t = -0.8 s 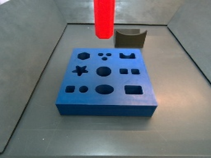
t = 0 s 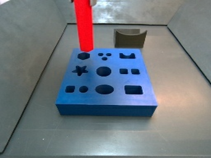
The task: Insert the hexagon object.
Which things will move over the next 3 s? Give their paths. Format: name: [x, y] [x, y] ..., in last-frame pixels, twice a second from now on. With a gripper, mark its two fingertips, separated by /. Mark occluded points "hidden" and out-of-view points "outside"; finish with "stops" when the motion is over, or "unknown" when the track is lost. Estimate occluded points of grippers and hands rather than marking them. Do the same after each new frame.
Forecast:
red hexagonal peg: [84, 22] [73, 26] [77, 29] [80, 31] [81, 34] [82, 42] [83, 48]
gripper: [90, 3]/[75, 1] [78, 11]/[66, 8] [81, 14]/[70, 11] [85, 20]/[74, 17] [85, 21]/[74, 18] [87, 33]/[77, 29] [87, 38]/[77, 34]

